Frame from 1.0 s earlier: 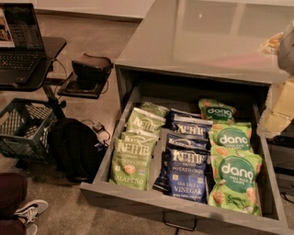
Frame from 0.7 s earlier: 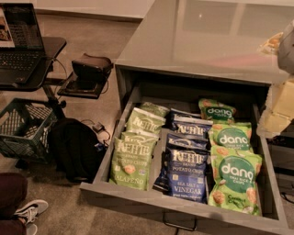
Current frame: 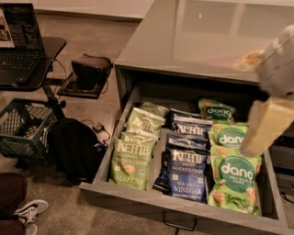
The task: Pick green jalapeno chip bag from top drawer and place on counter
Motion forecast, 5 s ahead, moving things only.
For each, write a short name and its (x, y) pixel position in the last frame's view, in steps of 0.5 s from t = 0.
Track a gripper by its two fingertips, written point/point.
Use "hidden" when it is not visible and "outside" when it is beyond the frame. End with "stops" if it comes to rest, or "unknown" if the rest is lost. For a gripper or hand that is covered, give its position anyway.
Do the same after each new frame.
robot gripper: (246, 154)/(236, 66) (210, 158)/(201, 81) (175, 163)/(167, 96) (148, 166)/(143, 107) (143, 170)/(143, 117) (140, 176)/(143, 126) (139, 177)/(142, 129) (138, 178)/(140, 130) (137, 179)/(139, 132) (138, 179)/(138, 137) (136, 174)/(138, 143)

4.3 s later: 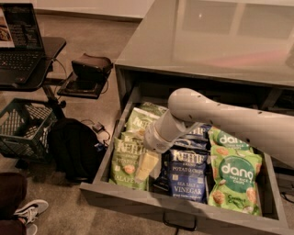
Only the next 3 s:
green jalapeno chip bag: (131, 164) (131, 164) (131, 165) (135, 163) (147, 156) (160, 136) (167, 117)
robot gripper: (139, 181)/(138, 135) (137, 176)/(138, 141) (135, 171)/(138, 147) (138, 163)/(142, 148) (153, 152)/(158, 140) (168, 133)/(175, 122) (176, 113)/(185, 101)

